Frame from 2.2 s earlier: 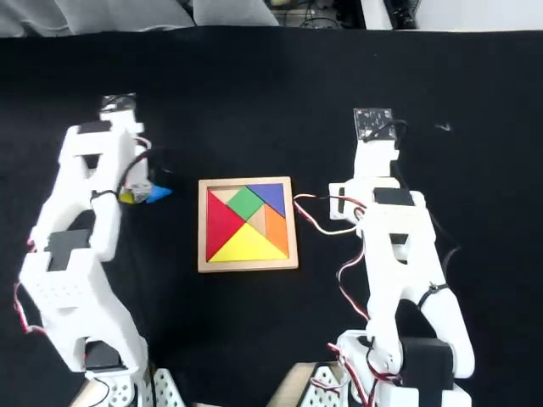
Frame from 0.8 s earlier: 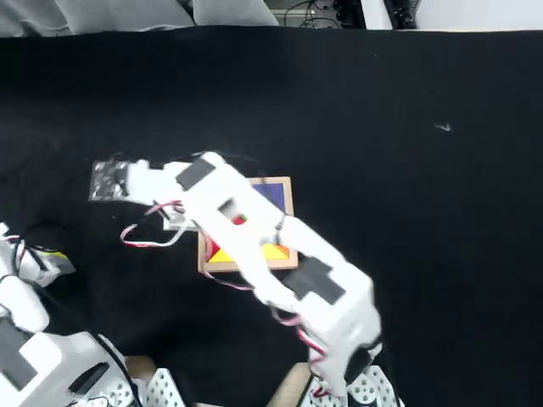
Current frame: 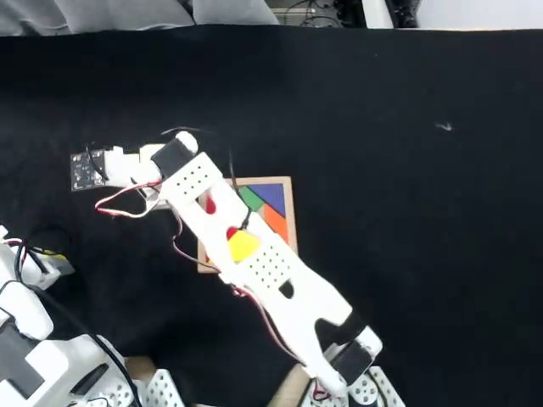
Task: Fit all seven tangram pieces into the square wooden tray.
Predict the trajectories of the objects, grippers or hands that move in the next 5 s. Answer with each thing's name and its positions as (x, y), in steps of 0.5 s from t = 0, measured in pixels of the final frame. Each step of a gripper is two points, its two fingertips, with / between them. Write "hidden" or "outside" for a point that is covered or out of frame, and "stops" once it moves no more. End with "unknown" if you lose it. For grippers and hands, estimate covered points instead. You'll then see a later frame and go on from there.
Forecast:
right gripper: (165, 202)/(167, 176) (167, 206)/(169, 183) (171, 209)/(172, 189) (161, 220)/(163, 201) (162, 218)/(166, 200) (162, 216)/(167, 197) (168, 211)/(174, 195) (168, 213)/(176, 199) (170, 216)/(178, 202) (183, 209)/(191, 195) (197, 202)/(204, 188)

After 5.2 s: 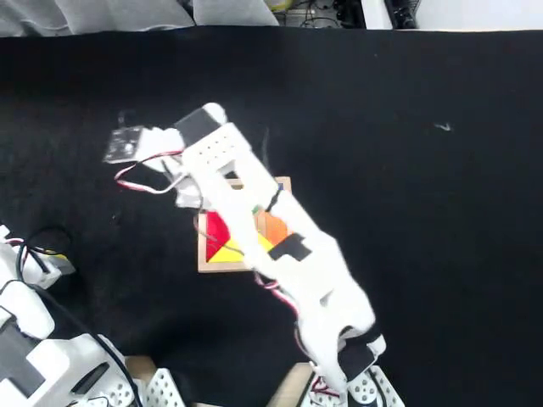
left gripper: (74, 271)/(70, 265) (74, 271)/(70, 265) (74, 271)/(70, 265) (84, 252)/(80, 241) (89, 180)/(103, 168) (60, 158)/(89, 155) (58, 219)/(67, 220) (98, 214)/(106, 213) (113, 221)/(122, 220) (113, 237)/(121, 236) (112, 253)/(120, 252)
right gripper: (202, 199)/(210, 186) (222, 201)/(230, 187) (223, 199)/(231, 184) (251, 175)/(262, 158) (319, 122)/(338, 110) (368, 144)/(388, 141) (374, 222)/(386, 219) (360, 223)/(370, 221) (354, 233)/(362, 231) (352, 249)/(360, 247) (350, 265)/(359, 263)

